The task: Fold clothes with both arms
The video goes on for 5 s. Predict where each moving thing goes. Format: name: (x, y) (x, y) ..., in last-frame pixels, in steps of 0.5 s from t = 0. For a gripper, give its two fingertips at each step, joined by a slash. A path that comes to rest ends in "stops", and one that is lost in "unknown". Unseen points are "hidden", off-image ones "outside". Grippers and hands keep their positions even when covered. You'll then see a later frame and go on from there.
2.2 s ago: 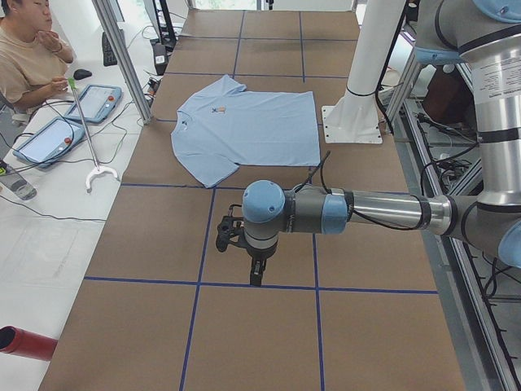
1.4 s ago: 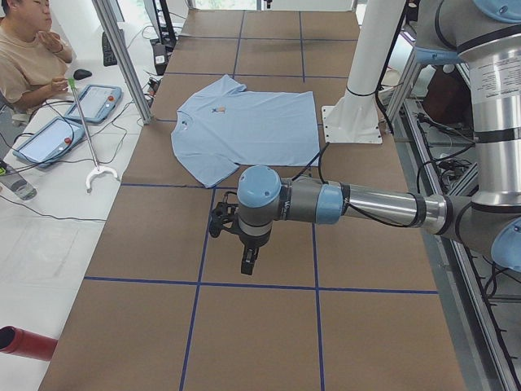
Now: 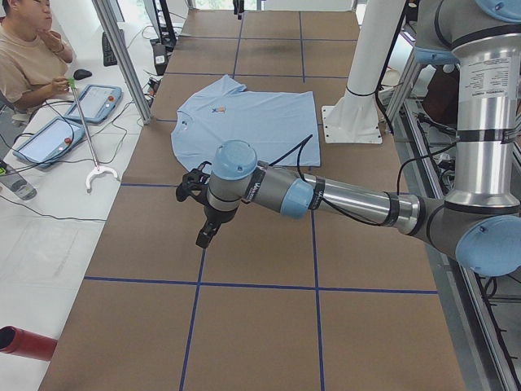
robot's right gripper: (240, 20)/(236, 15) (225, 45)/(224, 39) (224, 69)/(224, 63) (227, 77)/(227, 71) (229, 79)/(228, 74) (228, 78)/(228, 77) (223, 77)/(223, 77) (218, 86)/(218, 86) (217, 98)/(217, 98) (213, 103)/(213, 102) (210, 104)/(210, 104)

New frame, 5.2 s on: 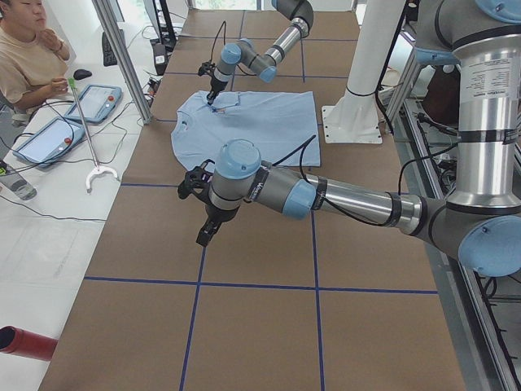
robot's left gripper: (205, 242)/(222, 217) (201, 238)/(218, 214) (193, 218)/(207, 195) (190, 202)/(199, 181) (196, 194)/(199, 178) (207, 189)/(209, 178) (208, 188)/(210, 181) (207, 190)/(209, 182) (207, 188)/(208, 183) (205, 178)/(205, 177) (213, 152)/(213, 152)
robot's right gripper: (210, 105)/(210, 104) (205, 98)/(208, 90) (204, 60)/(205, 51) (210, 31)/(207, 23) (212, 27)/(209, 20) stops

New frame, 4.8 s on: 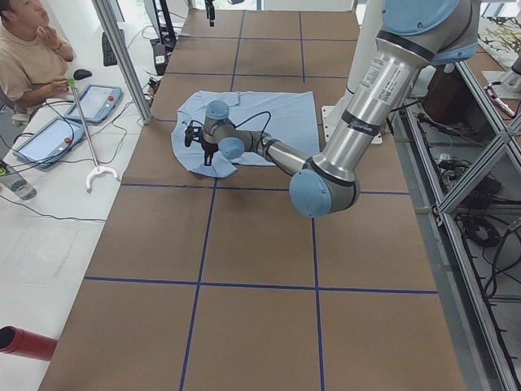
robot's left gripper: (207, 164)/(207, 163) (218, 143)/(218, 143) (216, 142)/(216, 142) (214, 141)/(214, 135) (225, 140)/(225, 124) (244, 140)/(245, 123) (264, 152)/(265, 134) (287, 164)/(287, 147) (306, 164)/(304, 151) (313, 167)/(312, 157) (317, 167)/(315, 158)
robot's right gripper: (212, 27)/(210, 20) (212, 27)/(210, 20) (212, 27)/(210, 20) (213, 28)/(210, 21) (226, 41)/(226, 34) (254, 61)/(256, 55) (283, 71)/(286, 66) (290, 75)/(294, 69) (293, 77)/(297, 72) stops

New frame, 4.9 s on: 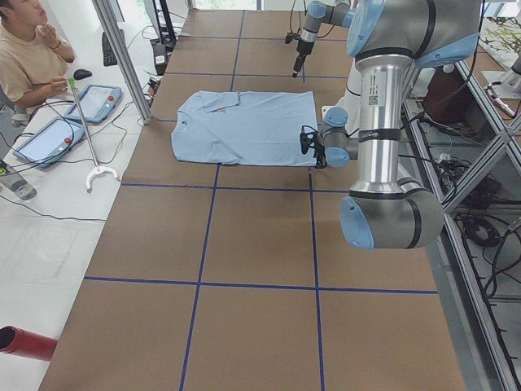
robot's left gripper: (316, 168)/(315, 158) (318, 167)/(317, 159) (318, 166)/(318, 160) (318, 162)/(318, 162) (319, 154)/(319, 154) (319, 151)/(319, 151) (319, 150)/(319, 150) (319, 149)/(319, 149) (319, 149)/(319, 148) (319, 146)/(319, 146) (327, 129)/(327, 129)
robot's right gripper: (294, 78)/(298, 72) (294, 78)/(298, 72) (294, 78)/(298, 72) (295, 79)/(299, 73) (298, 85)/(302, 79) (306, 92)/(310, 87) (307, 94)/(310, 90) (308, 94)/(310, 91) (309, 94)/(310, 92) (310, 92)/(310, 92) (309, 79)/(309, 79)

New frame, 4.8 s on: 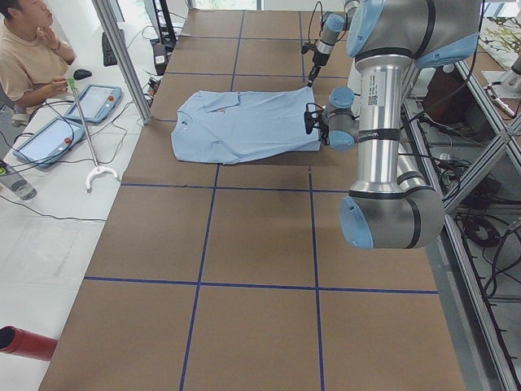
light blue t-shirt: (244, 125) (251, 125) (248, 127) (239, 129) (235, 130) (233, 130) stops
robot's left gripper: (320, 140)/(320, 140) (332, 112)/(332, 112) (303, 105)/(303, 105) (264, 115)/(264, 115) (233, 131)/(233, 131) (210, 152)/(210, 152) (201, 165)/(201, 165) (201, 164)/(201, 163) (208, 164)/(214, 150) (241, 166)/(246, 149) (257, 168)/(260, 154)
robot's right gripper: (309, 87)/(309, 87) (306, 64)/(306, 64) (286, 56)/(286, 56) (251, 59)/(251, 59) (228, 68)/(228, 68) (214, 80)/(214, 80) (210, 87)/(210, 87) (212, 90)/(212, 89) (207, 90)/(211, 82) stops

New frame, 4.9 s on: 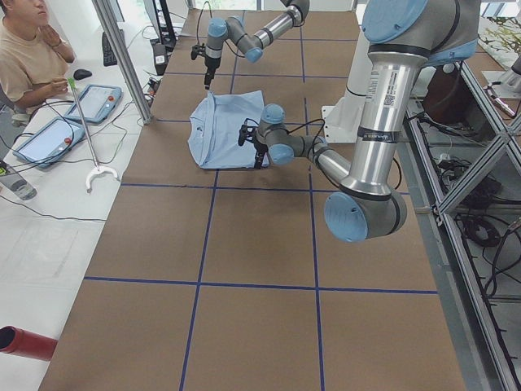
light blue t-shirt: (230, 131) (230, 131) (230, 132) (230, 132) (227, 137) (220, 146) (215, 151) (212, 152) (210, 154) stops
robot's left gripper: (256, 168)/(259, 153) (260, 169)/(262, 159) (261, 168)/(263, 161) (264, 165)/(264, 164) (251, 177)/(251, 177) (203, 193)/(203, 193) (168, 198)/(168, 198) (165, 197)/(171, 190) (168, 194)/(182, 180) stops
robot's right gripper: (208, 90)/(212, 79) (208, 89)/(212, 79) (208, 89)/(212, 79) (208, 89)/(212, 79) (208, 90)/(212, 80) (208, 90)/(212, 80) (208, 89)/(213, 80) (212, 96)/(217, 86) (217, 112)/(223, 104) (225, 122)/(228, 115) (226, 122)/(229, 116)

